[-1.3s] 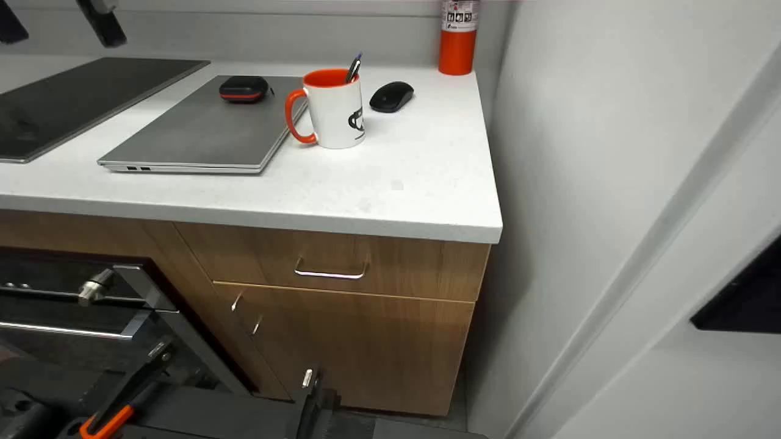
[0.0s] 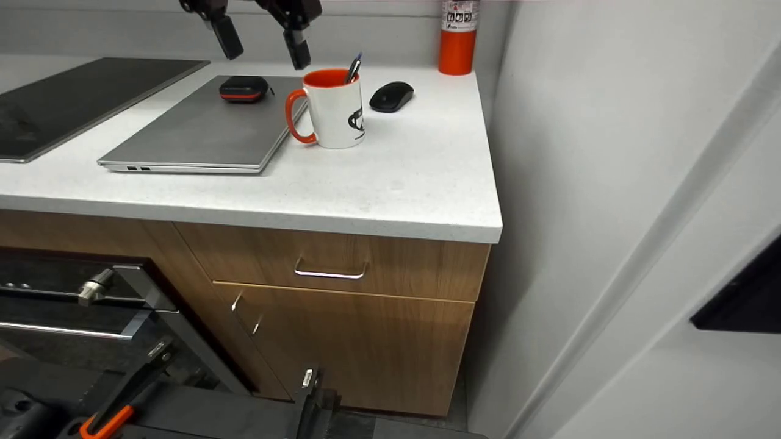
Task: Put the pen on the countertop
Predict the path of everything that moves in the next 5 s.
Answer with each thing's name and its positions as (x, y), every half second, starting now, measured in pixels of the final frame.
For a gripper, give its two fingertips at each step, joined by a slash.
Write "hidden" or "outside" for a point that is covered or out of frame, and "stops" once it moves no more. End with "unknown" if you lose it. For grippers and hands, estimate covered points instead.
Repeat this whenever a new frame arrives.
black pen: (342, 94) (342, 94) (342, 94) (342, 94) (342, 94) (342, 94) (341, 94) (341, 88) (336, 31) (350, 39) (370, 116)
gripper: (301, 63)/(237, 55) (301, 62)/(240, 53) (335, 56)/(288, 40) (369, 61)/(330, 42) (369, 71)/(331, 52) (367, 73)/(338, 58) (363, 62)/(357, 58) (364, 58)/(360, 55) outside outside (401, 80)/(395, 80)

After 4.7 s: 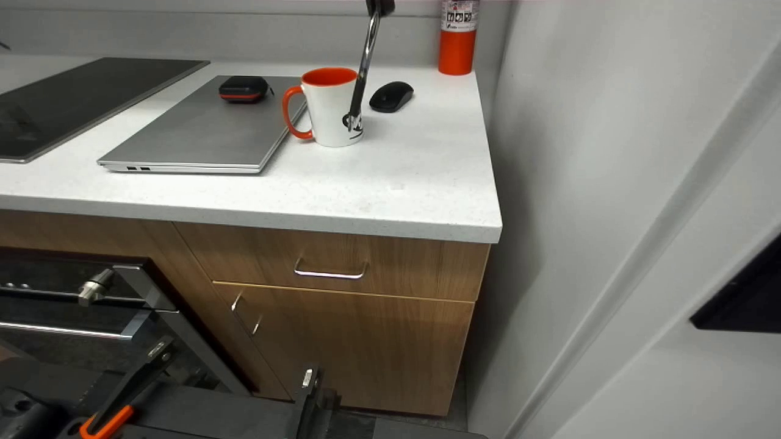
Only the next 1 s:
black pen: (364, 67) (375, 153) (375, 157)
gripper: (389, 11)/(382, 11) (407, 116)/(402, 116) (433, 127)/(418, 123)

